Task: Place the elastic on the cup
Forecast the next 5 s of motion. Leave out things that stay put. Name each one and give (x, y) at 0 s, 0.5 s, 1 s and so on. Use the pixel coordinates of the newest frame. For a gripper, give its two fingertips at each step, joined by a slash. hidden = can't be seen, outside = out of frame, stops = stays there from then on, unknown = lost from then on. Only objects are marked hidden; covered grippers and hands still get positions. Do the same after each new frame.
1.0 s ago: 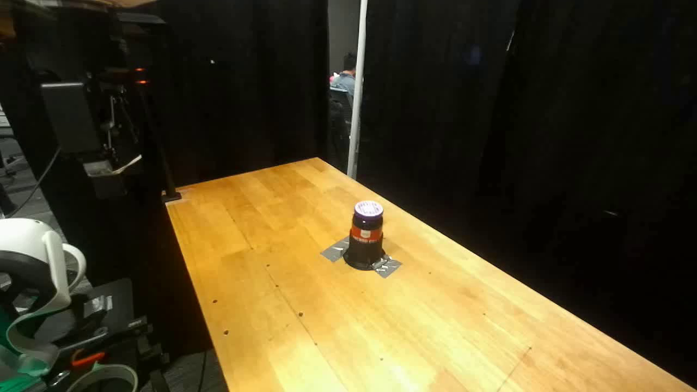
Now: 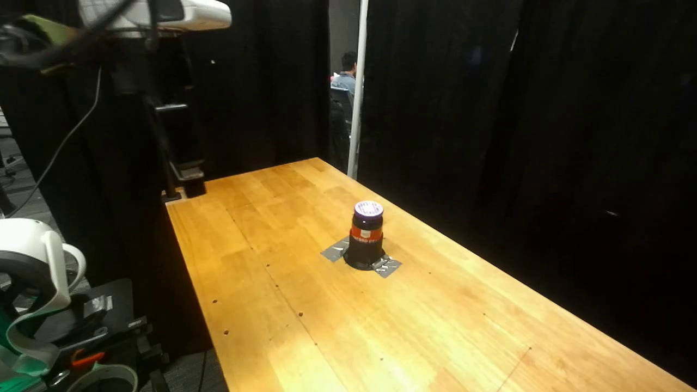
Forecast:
thin white elastic band: (182, 172) (262, 156) (319, 158) (364, 175) (381, 193) (380, 200) (375, 203) (369, 207) (358, 213) (357, 219) (361, 223)
gripper: (199, 194)/(186, 174) (284, 176)/(252, 158) (334, 177)/(307, 158) (378, 195)/(352, 178) (394, 212)/(368, 194) (393, 219)/(366, 200) (387, 228)/(361, 208) (379, 227)/(354, 208) (367, 232)/(341, 213) (356, 239)/(331, 219) (351, 239)/(338, 229)

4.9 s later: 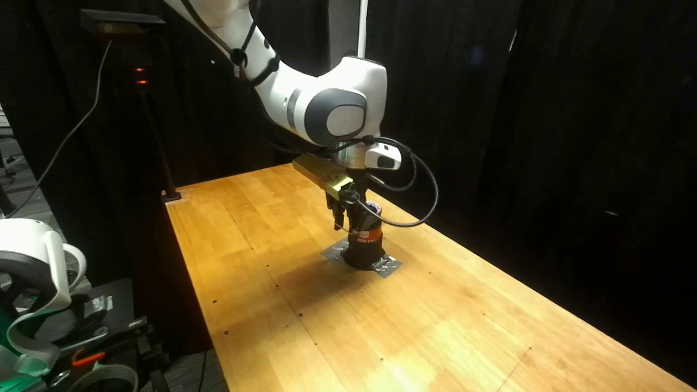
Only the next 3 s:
gripper: (352, 239)/(338, 228) (341, 241)/(336, 237) (337, 238)/(331, 235) (339, 228)/(332, 226) (332, 222)/(326, 219) (340, 217)/(334, 214) (346, 213)/(340, 210)

